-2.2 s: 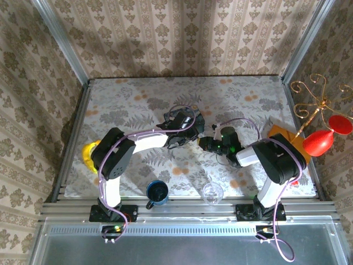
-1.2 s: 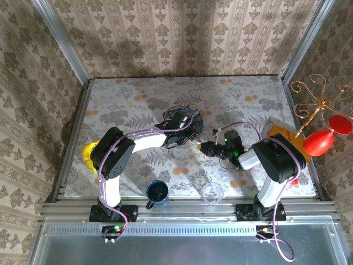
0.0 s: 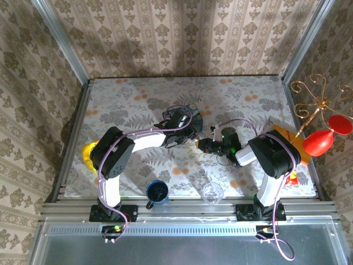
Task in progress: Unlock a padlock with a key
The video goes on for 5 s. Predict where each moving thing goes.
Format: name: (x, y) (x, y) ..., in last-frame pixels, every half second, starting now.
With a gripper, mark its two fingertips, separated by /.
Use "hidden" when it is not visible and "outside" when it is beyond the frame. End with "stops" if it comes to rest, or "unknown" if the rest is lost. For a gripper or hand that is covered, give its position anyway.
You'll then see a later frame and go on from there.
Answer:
robot's right gripper: (196, 143)/(196, 143) (195, 142)/(195, 142) (195, 142)/(195, 142) (195, 142)/(195, 142) (194, 140)/(194, 140) (193, 139)/(193, 139) (193, 137)/(193, 137) (193, 135)/(193, 135) (193, 134)/(194, 135) (195, 134)/(200, 135) (198, 135)/(203, 135)

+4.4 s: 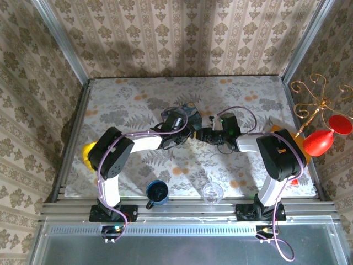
robot's right gripper: (194, 135)/(199, 137) (198, 133)/(203, 133) (200, 143)/(206, 142) (202, 144)/(209, 142) (199, 145)/(205, 143) (194, 142)/(199, 141) (192, 143)/(197, 141) (193, 141)/(194, 141) (194, 140)/(194, 140) (193, 138)/(193, 138) (192, 136)/(192, 136)

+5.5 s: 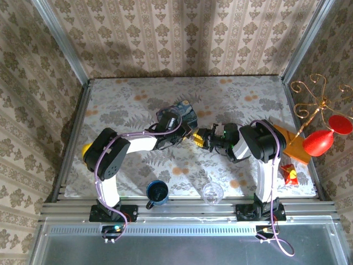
robot's right gripper: (194, 134)/(194, 138) (199, 132)/(201, 137) (201, 137)/(205, 140) (194, 137)/(198, 138) (194, 139)/(196, 140) (194, 137)/(194, 138) (193, 137)/(193, 138) (197, 137)/(201, 139) (191, 137)/(196, 139) (189, 135)/(193, 136) (186, 133)/(189, 133)

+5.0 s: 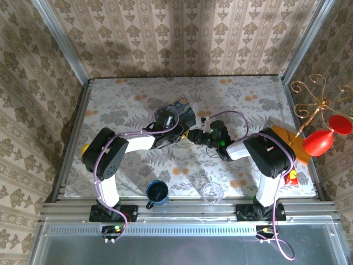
blue painted tin box: (176, 117) (175, 116) (175, 116) (178, 116) (181, 116) (183, 117) stops
small dark padlock: (185, 133) (184, 133) (184, 132) (186, 133) (189, 134) (191, 135) stops
robot's left gripper: (188, 131)/(191, 127) (187, 132)/(192, 124) (182, 133)/(186, 126) (182, 130)/(185, 125) (175, 127)/(185, 116) (152, 102)/(171, 97) (154, 102)/(172, 103) (154, 107)/(173, 109) stops
robot's right gripper: (186, 133)/(189, 133) (186, 132)/(187, 132) (187, 133)/(187, 133) (190, 133)/(191, 134) (191, 134)/(192, 134) (193, 135)/(193, 135) (195, 136)/(195, 136) (194, 136)/(197, 138) (199, 133)/(202, 135) (195, 131)/(198, 132) (193, 132)/(196, 133)

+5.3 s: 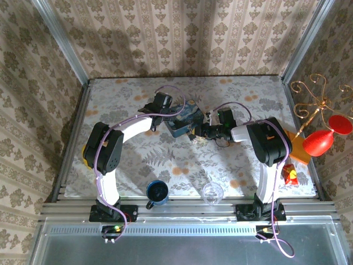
small dark padlock: (191, 136) (191, 136) (189, 137) (187, 138) (186, 139) (185, 139) (184, 139) (183, 137) (181, 136) (188, 136) (190, 134)
small silver key: (195, 141) (194, 141) (192, 142) (190, 144) (189, 145) (188, 144) (187, 144) (184, 142) (184, 141) (188, 140) (191, 139)
robot's right gripper: (192, 132)/(195, 133) (191, 133)/(194, 134) (191, 133)/(193, 134) (187, 135)/(191, 136) (188, 141)/(193, 142) (185, 139)/(191, 139) (186, 139)/(189, 139) (185, 137)/(185, 137) (185, 135)/(185, 135) (191, 135)/(191, 135) (194, 134)/(194, 134)

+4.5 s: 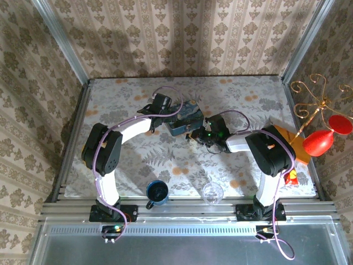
small dark padlock: (188, 136) (190, 134) (191, 132) (192, 130) (192, 129) (193, 127) (194, 125) (195, 124) (199, 124) (201, 124) (203, 125)
small silver key: (188, 140) (191, 139) (193, 137) (194, 134) (195, 133) (196, 132) (197, 129) (199, 128) (201, 128) (203, 129) (205, 130)
robot's left gripper: (156, 112)/(174, 111) (156, 113)/(173, 112) (156, 114)/(173, 112) (156, 114)/(173, 112) (156, 114)/(174, 112) (156, 114)/(174, 112) (156, 114)/(174, 112) (156, 114)/(174, 112) (156, 114)/(174, 112) (156, 114)/(174, 112) (168, 98)/(187, 101)
robot's right gripper: (191, 135)/(191, 135) (194, 134)/(194, 134) (195, 132)/(195, 132) (196, 129)/(196, 129) (196, 128)/(196, 128) (197, 128)/(197, 128) (198, 124)/(198, 124) (199, 122)/(199, 122) (202, 123)/(202, 123) (204, 121)/(204, 121) (206, 124)/(206, 124)

